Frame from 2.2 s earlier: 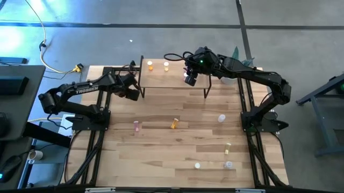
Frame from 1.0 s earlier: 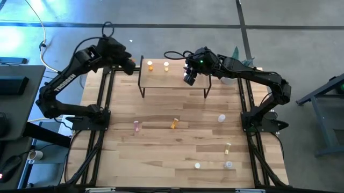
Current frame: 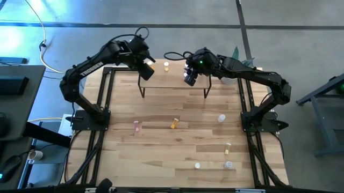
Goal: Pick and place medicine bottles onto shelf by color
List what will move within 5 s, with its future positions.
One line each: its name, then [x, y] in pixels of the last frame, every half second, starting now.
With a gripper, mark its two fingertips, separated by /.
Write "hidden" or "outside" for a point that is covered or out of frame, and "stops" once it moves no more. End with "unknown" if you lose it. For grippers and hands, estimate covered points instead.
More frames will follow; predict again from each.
robot's left gripper: [144, 67]/[147, 70] [146, 73]/[148, 75] [145, 75]/[147, 77] [147, 73]/[149, 75] [148, 73]/[150, 75] [148, 74]/[150, 76] [148, 74]/[150, 76] [148, 73]/[151, 76] [149, 69]/[152, 73] [147, 63]/[150, 67] [145, 68]/[147, 73]
robot's right gripper: [185, 68]/[188, 63] [186, 69]/[189, 64] [186, 69]/[189, 64] [186, 70]/[189, 65] [186, 70]/[189, 65] [186, 70]/[189, 65] [186, 70]/[189, 65] [186, 70]/[189, 65] [186, 70]/[189, 65] [186, 75]/[189, 70] [189, 82]/[192, 78]

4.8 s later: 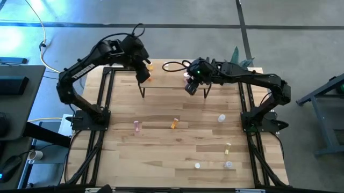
white medicine bottle: [221, 118] [221, 118] [221, 118] [221, 118] [221, 118] hidden hidden hidden hidden [208, 98] [205, 87]
robot's left gripper: [145, 66]/[148, 70] [142, 78]/[144, 82] [141, 85]/[143, 89] [142, 84]/[144, 88] [140, 86]/[142, 90] stops
robot's right gripper: [187, 80]/[190, 75] [192, 86]/[196, 81] [209, 90]/[213, 85] [220, 104]/[224, 101] [222, 112]/[227, 108] [220, 116]/[226, 112] [219, 118]/[225, 114] [220, 117]/[225, 115] [218, 117]/[221, 115] [210, 106]/[213, 104] [205, 85]/[208, 82]

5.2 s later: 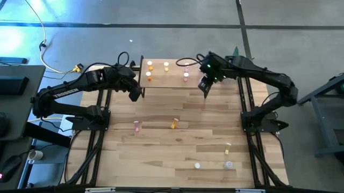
robot's left gripper: [139, 84]/[142, 88] [139, 84]/[142, 88] [139, 84]/[142, 88] [139, 84]/[142, 88] [139, 84]/[142, 88] [139, 84]/[142, 88] [137, 89]/[141, 93] [132, 100]/[136, 102] [134, 112]/[138, 114] [141, 130]/[144, 133] [143, 143]/[142, 148]
robot's right gripper: [202, 81]/[205, 77] [200, 80]/[203, 77] [201, 78]/[203, 75] [199, 78]/[202, 75] [199, 77]/[203, 74] [200, 76]/[204, 73] [202, 72]/[206, 68] [204, 69]/[208, 64] [205, 71]/[208, 66] [205, 90]/[207, 85] [197, 107]/[201, 102]

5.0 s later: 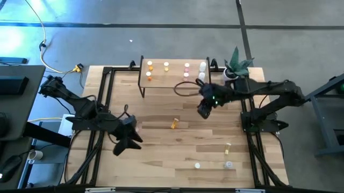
robot's left gripper: [143, 143]/[142, 148] [141, 142]/[138, 148] [141, 140]/[138, 146] [144, 134]/[142, 140] [144, 131]/[144, 137] [144, 131]/[144, 137] [144, 131]/[143, 137] [144, 131]/[143, 137] [145, 123]/[145, 128] [139, 105]/[140, 110] [136, 95]/[138, 100]
robot's right gripper: [197, 107]/[201, 102] [198, 128]/[202, 124] [204, 143]/[208, 138] [204, 155]/[205, 147] [199, 168]/[198, 160] [197, 170]/[196, 162] [196, 169]/[195, 162] [196, 168]/[195, 164] [193, 168]/[193, 164] [178, 151]/[178, 147] [167, 120]/[169, 117]

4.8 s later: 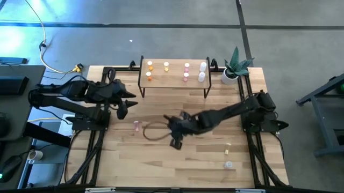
yellow medicine bottle: hidden hidden [167, 67] [167, 69] [167, 72] [168, 74] hidden [169, 76] stops
robot's left gripper: [136, 98]/[138, 103] [136, 89]/[138, 94] [135, 83]/[138, 87] [135, 80]/[138, 84] stops
robot's right gripper: [170, 133]/[171, 130] [166, 99]/[168, 96] [166, 67]/[168, 64] [162, 64]/[163, 61] [164, 73]/[165, 70] [166, 76]/[167, 73] stops

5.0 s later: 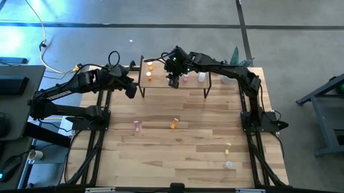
robot's left gripper: [134, 80]/[138, 84] [134, 80]/[138, 84] [134, 80]/[138, 84] [134, 75]/[138, 79] [134, 74]/[138, 79] [134, 74]/[138, 79] [134, 74]/[138, 79] [134, 74]/[138, 79] [134, 74]/[138, 79] [137, 80]/[140, 85] [135, 90]/[139, 93]
robot's right gripper: [166, 77]/[168, 72] [167, 75]/[168, 71] [166, 71]/[168, 66] [173, 69]/[176, 65] [174, 72]/[177, 68] [173, 76]/[176, 72] [171, 76]/[174, 73] [171, 76]/[174, 72] [175, 74]/[178, 70] [176, 69]/[180, 65] [182, 67]/[186, 64]

